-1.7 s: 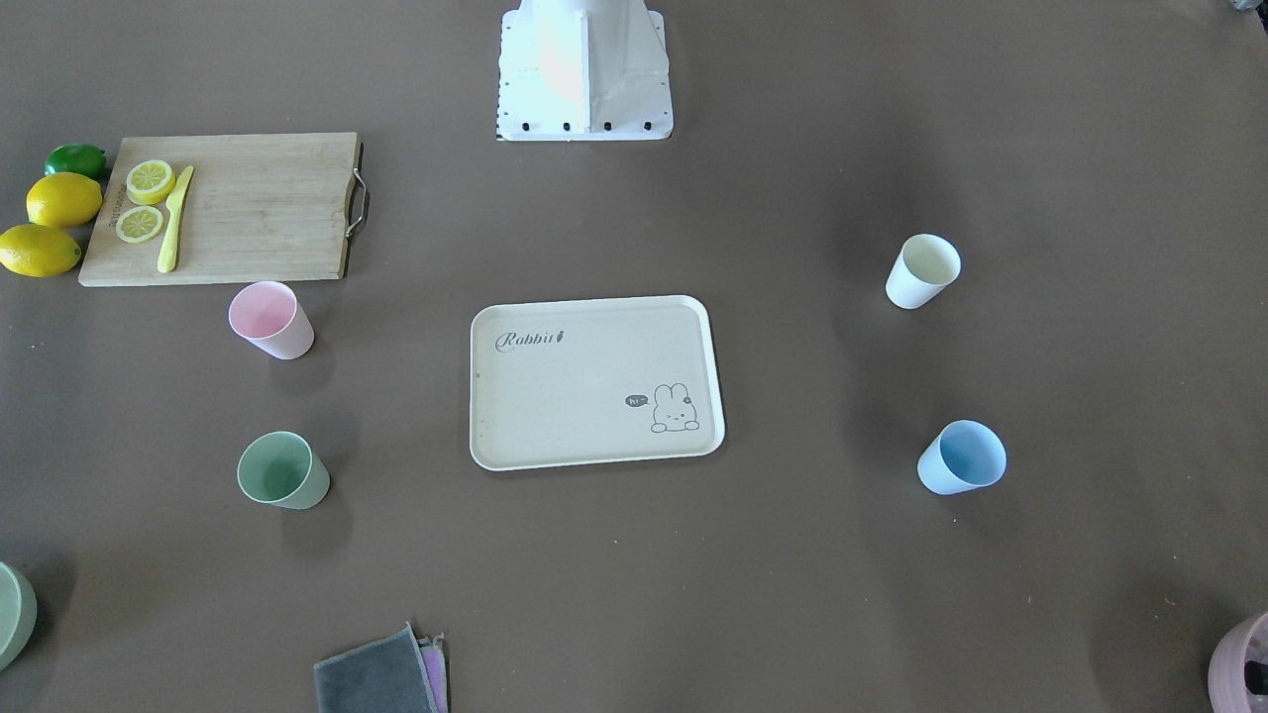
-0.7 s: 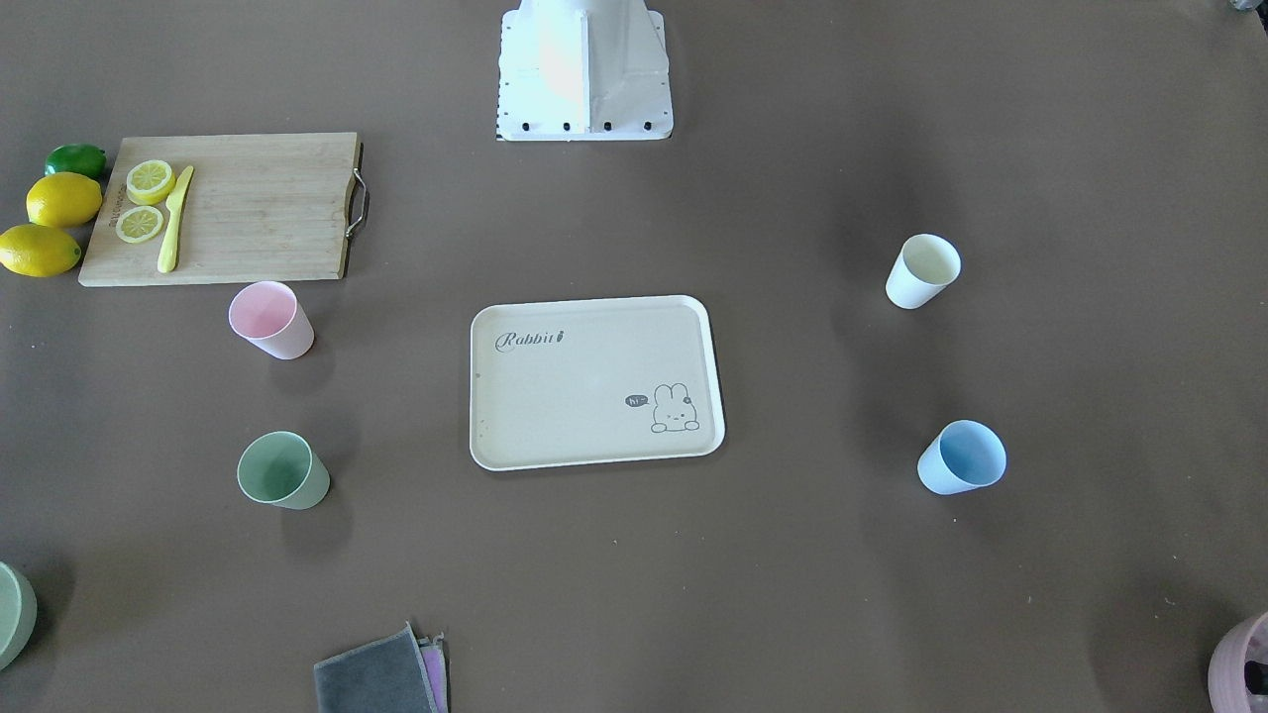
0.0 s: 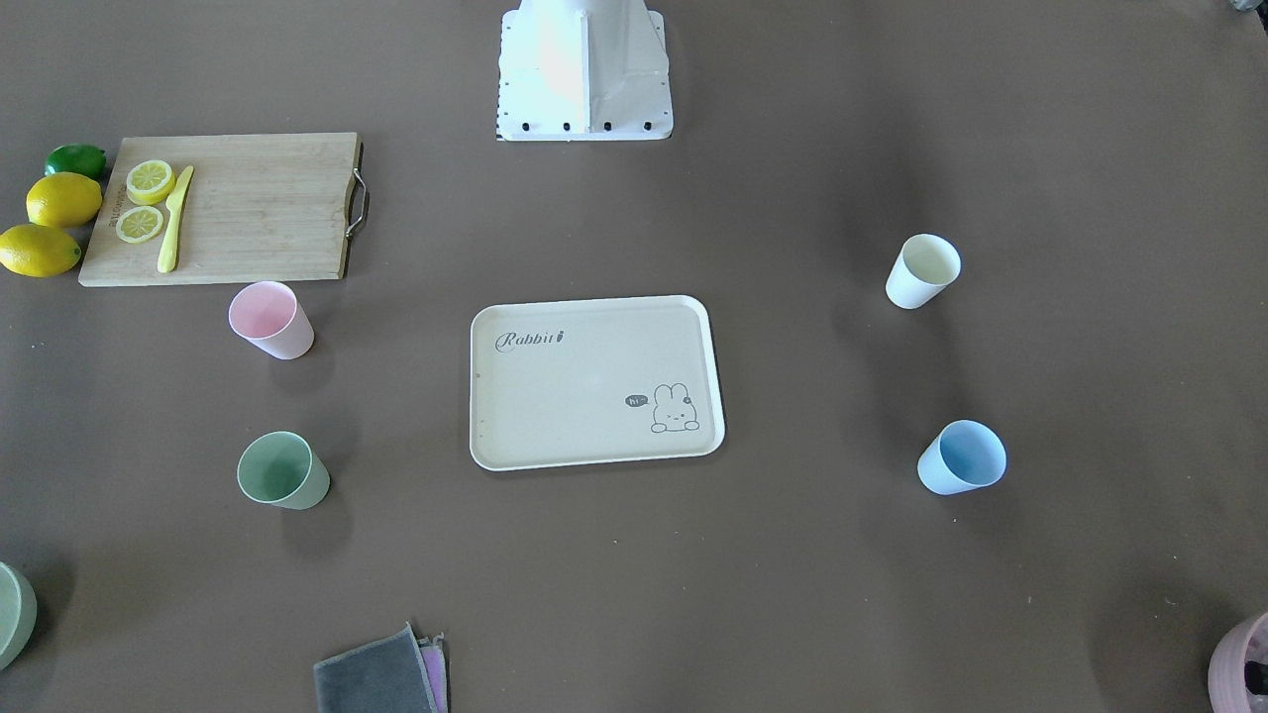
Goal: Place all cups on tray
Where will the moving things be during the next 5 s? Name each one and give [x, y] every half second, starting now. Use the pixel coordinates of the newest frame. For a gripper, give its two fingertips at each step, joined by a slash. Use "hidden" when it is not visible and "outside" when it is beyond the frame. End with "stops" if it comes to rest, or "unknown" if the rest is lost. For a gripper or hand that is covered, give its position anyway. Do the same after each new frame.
pink cup: [271, 319] [271, 319] [271, 319] [271, 319] [299, 313] [332, 307] [442, 298] [511, 297] [517, 308] [523, 318] [523, 319]
cream cup: [923, 271] [923, 271] [923, 271] [923, 271] [923, 271] [923, 271] [923, 271] [920, 268] [913, 260] [906, 252] [826, 285]
robot's left gripper: outside outside outside outside/[1220, 241] outside/[1214, 241] [1166, 262]/[1107, 266] [1043, 266]/[987, 268] [1004, 259]/[950, 257] [980, 257]/[935, 256] [939, 247]/[936, 247] [891, 269]/[890, 269]
robot's right gripper: outside outside [160, 317]/[86, 335] [271, 297]/[204, 312] [267, 303]/[247, 307] [307, 311]/[304, 311] [438, 293]/[435, 294] [490, 306]/[488, 307] [508, 314]/[485, 317] [490, 306]/[419, 314] [371, 356]/[294, 362]

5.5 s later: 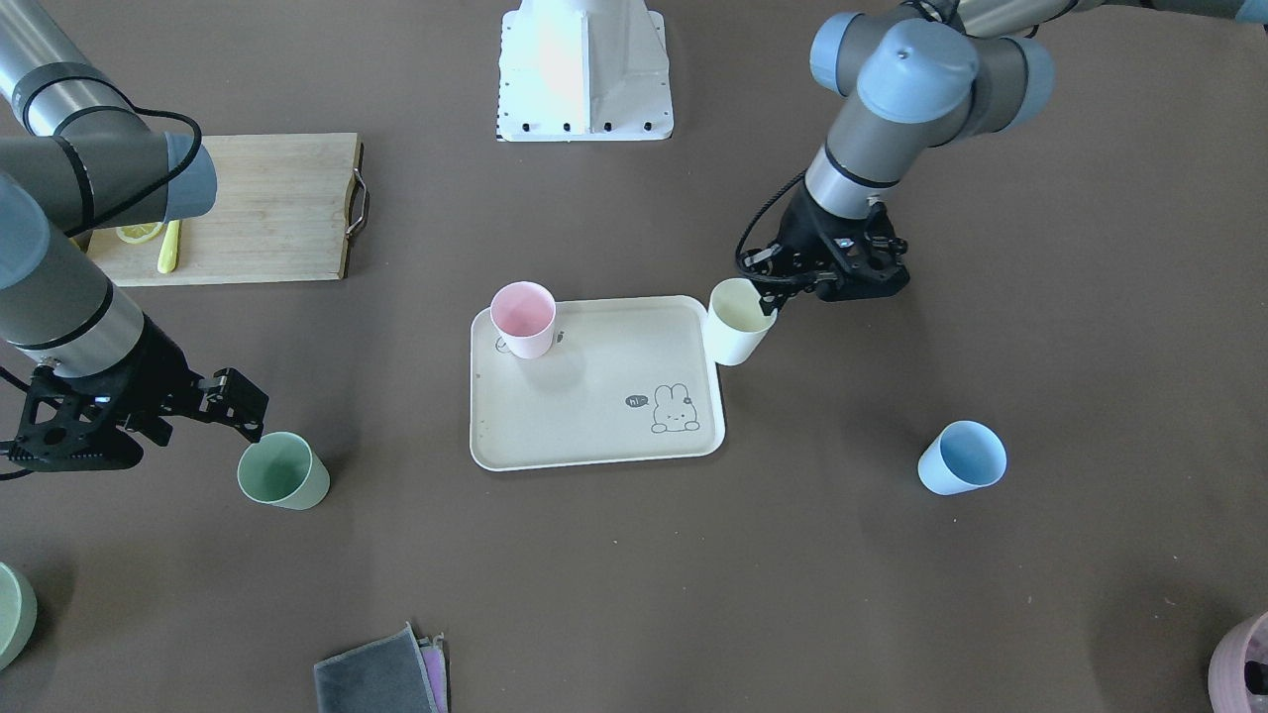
cream cup: [739, 321] [678, 306] stops
green cup: [283, 469] [283, 469] [283, 468] [362, 444] [460, 416] [528, 396] stops
blue cup: [961, 458] [961, 458] [961, 458] [961, 458] [961, 458] [961, 458] [961, 458] [915, 446] [798, 417] [681, 389] [664, 386]
robot's left gripper: [766, 310]/[764, 310] [704, 297]/[701, 297] [725, 284]/[690, 287] [844, 288]/[772, 294] [989, 367]/[911, 373] [1027, 423]/[952, 432] [1032, 445]/[963, 455] [981, 451]/[966, 454] [850, 422]/[848, 422] [705, 382]/[703, 382] [683, 379]/[680, 380]
robot's right gripper: [257, 434]/[173, 437] [255, 454]/[172, 455] [272, 451]/[207, 450] [289, 454]/[286, 454] [436, 417]/[434, 417] [507, 385]/[502, 385] [543, 375]/[485, 375] [534, 375]/[458, 376] [459, 393]/[381, 394] [382, 395]/[304, 396] [365, 393]/[287, 394]

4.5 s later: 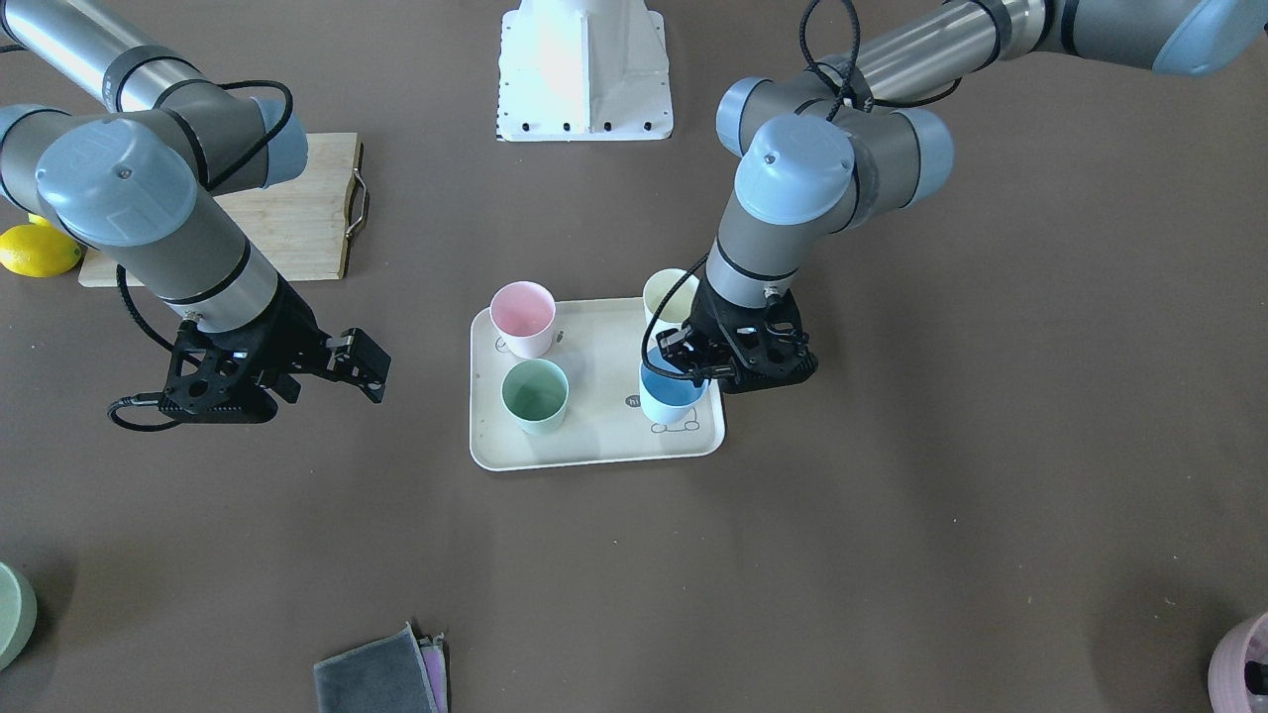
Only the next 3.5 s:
robot's left gripper: [700, 381]/[698, 381] [683, 380]/[679, 380] [753, 381]/[686, 388] [982, 378]/[902, 373] outside/[1178, 317] outside outside outside
robot's right gripper: [378, 395]/[301, 395] [365, 393]/[287, 394] [327, 398]/[248, 399] [157, 425]/[62, 434] outside outside outside outside

